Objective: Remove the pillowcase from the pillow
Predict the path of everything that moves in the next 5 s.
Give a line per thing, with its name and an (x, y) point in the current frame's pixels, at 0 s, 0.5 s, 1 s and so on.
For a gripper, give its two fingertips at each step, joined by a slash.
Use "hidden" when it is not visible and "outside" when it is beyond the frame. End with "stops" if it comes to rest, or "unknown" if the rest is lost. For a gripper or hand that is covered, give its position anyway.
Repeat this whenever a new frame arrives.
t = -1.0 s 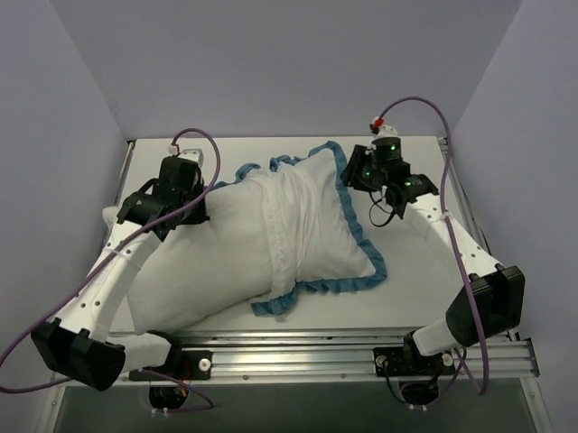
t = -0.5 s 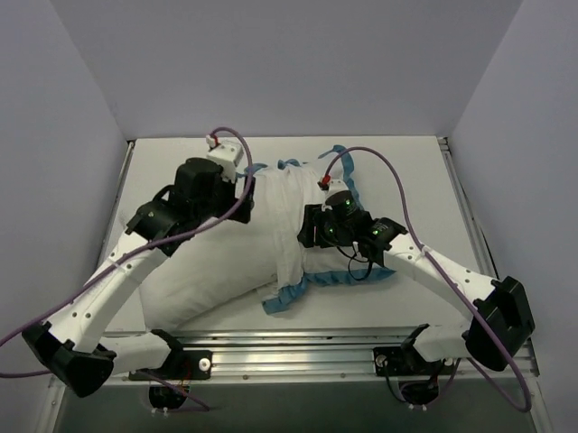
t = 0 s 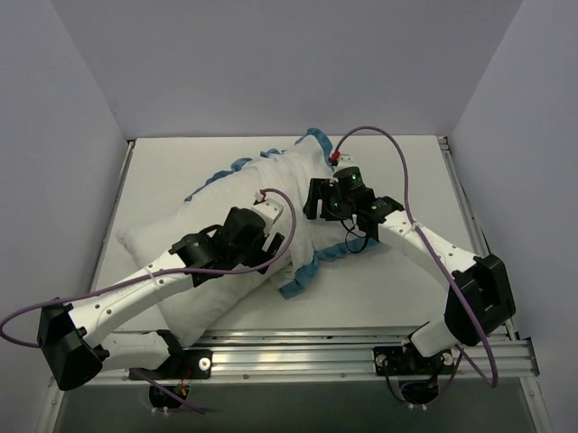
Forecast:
white pillow: (232, 236) (231, 235) (231, 235) (231, 237) (230, 237) (232, 241) (224, 248) (216, 253) (218, 253) (209, 244) (185, 240)
blue-trimmed pillowcase: (299, 207) (299, 206) (299, 206) (308, 207) (313, 207) (325, 211) (315, 227) (303, 238) (303, 237) (330, 212) (358, 199)
robot's left gripper: (241, 238)/(268, 255) (264, 246)/(290, 266) (255, 249)/(272, 257) (266, 247)/(266, 247) (263, 243)/(263, 243) (249, 228)/(249, 228) (201, 236)/(201, 236) (218, 241)/(218, 241) (221, 242)/(221, 242) (206, 236)/(206, 236) (172, 232)/(172, 232)
robot's right gripper: (305, 210)/(327, 209) (312, 215)/(338, 213) (316, 239)/(341, 237) (294, 251)/(317, 243) (293, 243)/(296, 242) (355, 192)/(357, 193) (418, 156)/(420, 157) (353, 198)/(378, 206) (353, 205)/(368, 211) (417, 151)/(419, 152) (486, 112)/(488, 114)

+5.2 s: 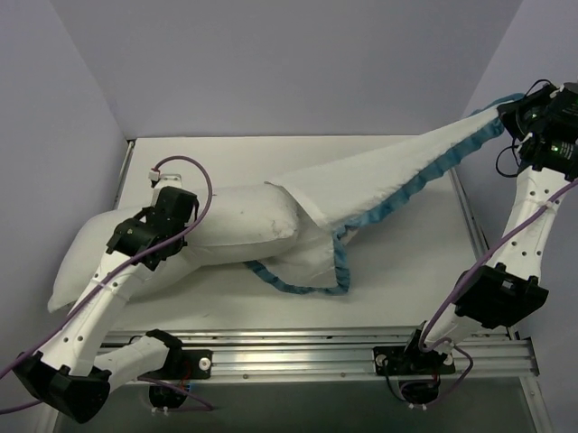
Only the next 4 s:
white pillow: (174, 241) (174, 241) (188, 218) (193, 216) (184, 233) (211, 237) (221, 238) stops
blue-trimmed pillowcase: (366, 198) (388, 187) (386, 182) (370, 200) (346, 219) stops
robot's left gripper: (164, 236)/(164, 236) (169, 238)/(169, 238) (191, 188)/(191, 188) (178, 181)/(178, 181) (187, 202)/(204, 198) (151, 183)/(187, 174) (66, 251)/(110, 239) (73, 279)/(114, 264) (75, 278)/(115, 262)
robot's right gripper: (501, 107)/(503, 110) (494, 71)/(496, 73) (498, 46)/(499, 48) (349, 137)/(351, 138) (284, 245)/(306, 239) (339, 178)/(380, 176) (451, 211)/(495, 225) (465, 232)/(507, 247) (461, 232)/(504, 247)

